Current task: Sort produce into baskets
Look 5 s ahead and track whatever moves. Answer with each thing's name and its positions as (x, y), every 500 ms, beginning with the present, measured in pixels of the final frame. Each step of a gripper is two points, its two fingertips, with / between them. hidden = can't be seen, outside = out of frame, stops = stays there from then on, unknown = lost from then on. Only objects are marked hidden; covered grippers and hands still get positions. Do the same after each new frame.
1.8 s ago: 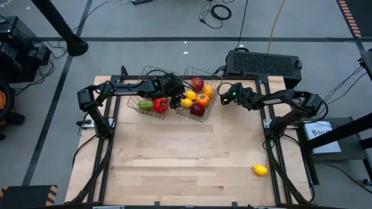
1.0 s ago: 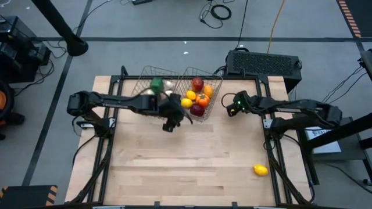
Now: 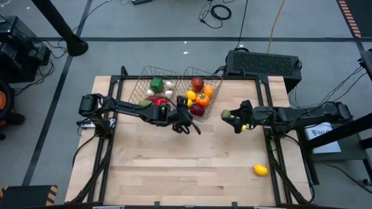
wire basket of fruit: (198, 95) (198, 94) (198, 93) (198, 93) (198, 93) (198, 93) (198, 93) (200, 94) (203, 94) stops
robot's left gripper: (190, 108)/(188, 114) (193, 113)/(192, 114) (194, 112)/(194, 113) (179, 106)/(178, 107) (183, 104)/(183, 105) (152, 75)/(152, 76) (126, 81)/(127, 82) (129, 102)/(129, 103) (140, 99)/(140, 100) (134, 89)/(135, 90) (139, 81)/(139, 82)

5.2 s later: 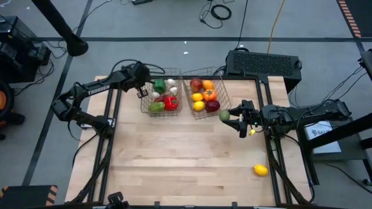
round green fruit: (224, 116) (224, 116) (224, 116) (225, 112) (226, 109) (227, 106) (223, 101) (220, 95) (217, 87) (217, 81) (216, 80)
robot's left gripper: (141, 80)/(141, 81) (144, 76)/(145, 77) (154, 96)/(154, 97) (155, 121)/(155, 122) (157, 116)/(157, 117) (157, 112)/(157, 113) (162, 111)/(162, 112) (172, 112)/(172, 113) (179, 120)/(178, 121) stops
robot's right gripper: (223, 121)/(224, 112) (223, 121)/(224, 112) (223, 121)/(224, 112) (223, 121)/(224, 112) (223, 118)/(225, 110) (223, 111)/(227, 104) (221, 97)/(228, 92) (215, 91)/(222, 87) (213, 89)/(220, 85) (213, 83)/(220, 79) (210, 83)/(219, 77)

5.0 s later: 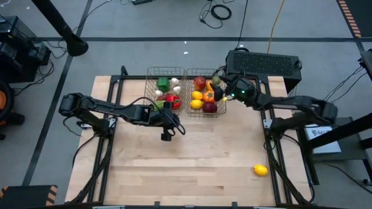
yellow lemon: (260, 170) (260, 170) (260, 170) hidden hidden hidden hidden hidden (206, 133) hidden hidden
robot's left gripper: (179, 121)/(179, 122) (178, 116)/(178, 117) (176, 118)/(176, 119) (178, 117)/(178, 118) (178, 117)/(178, 118) (178, 117)/(178, 118) (178, 117)/(178, 118) (178, 117)/(178, 118) (178, 117)/(178, 118) (178, 114)/(178, 115) (173, 115)/(173, 116)
robot's right gripper: (210, 83)/(219, 77) (225, 112)/(231, 102) (234, 152)/(239, 140) (254, 172)/(260, 158) (260, 175)/(266, 162) (260, 178)/(266, 163) (260, 177)/(263, 168) (252, 181)/(255, 172) (210, 151)/(211, 142) (204, 107)/(206, 99) (199, 101)/(202, 92)

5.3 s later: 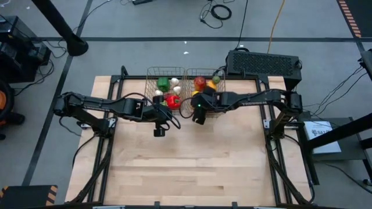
robot's left gripper: (170, 116)/(170, 117) (170, 117)/(170, 118) (178, 113)/(178, 114) (178, 121)/(178, 122) (178, 125)/(178, 126) (161, 120)/(162, 121) (156, 126)/(156, 127) (154, 129)/(154, 130) (152, 124)/(152, 125) (151, 122)/(151, 123) (150, 120)/(150, 121)
robot's right gripper: (195, 108)/(198, 100) (194, 110)/(199, 99) (203, 111)/(207, 99) (217, 136)/(216, 133) (212, 141)/(212, 141) (220, 139)/(220, 139) (224, 139)/(224, 139) (225, 138)/(225, 138) (228, 136)/(228, 136) (232, 130)/(232, 130) (233, 125)/(233, 125)

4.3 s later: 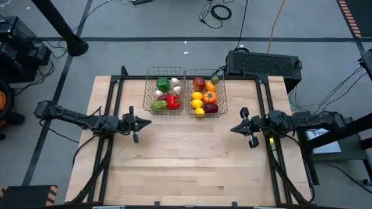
robot's left gripper: (151, 122)/(151, 123) (151, 121)/(151, 122) (149, 120)/(149, 121) (146, 115)/(146, 116) (147, 120)/(147, 120) (146, 120)/(146, 120) (145, 123)/(145, 123) stops
robot's right gripper: (231, 130)/(231, 130) (233, 126)/(233, 126) (234, 121)/(234, 121) (234, 121)/(234, 121) (234, 120)/(234, 120) (234, 120)/(234, 120) (234, 120)/(234, 120) (234, 121)/(234, 121) (234, 123)/(234, 123) (234, 121)/(234, 121) (234, 120)/(234, 120)

